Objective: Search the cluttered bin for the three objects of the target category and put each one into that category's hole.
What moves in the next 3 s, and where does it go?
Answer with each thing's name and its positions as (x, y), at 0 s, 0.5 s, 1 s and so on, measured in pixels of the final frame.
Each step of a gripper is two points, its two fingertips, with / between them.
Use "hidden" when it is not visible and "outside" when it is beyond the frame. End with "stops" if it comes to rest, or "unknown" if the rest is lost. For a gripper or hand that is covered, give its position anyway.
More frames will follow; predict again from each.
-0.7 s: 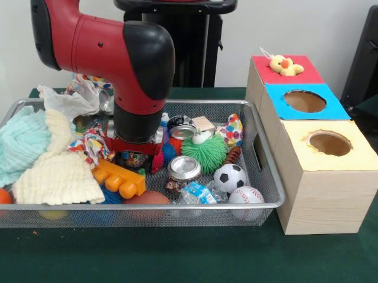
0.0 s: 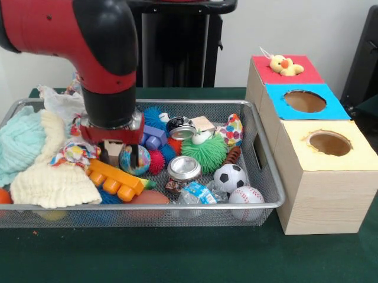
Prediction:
crumpled polka-dot paper: (77, 145) (72, 136) (37, 140) (13, 140) (17, 139) (28, 139) (32, 139)
mint green cloth: (19, 144) (20, 144) (23, 145) (25, 146) (25, 147) (27, 149) (28, 149)
multicolored ball: (135, 160) (136, 160) (136, 160) (136, 160) (138, 162) (141, 164) (141, 165)
yellow block: hidden (87, 146) (85, 145) (84, 144) (87, 143) (92, 142) (93, 141)
crumpled white plastic: (68, 106) (67, 104) (68, 102) (69, 101) (71, 100) (74, 99) (75, 98)
gripper: (128, 166)/(106, 165) (120, 130)/(97, 130) (47, 140)/(22, 141) (13, 139)/outside (30, 146)/(7, 150) (38, 147)/(16, 152) (63, 159)/(41, 163)

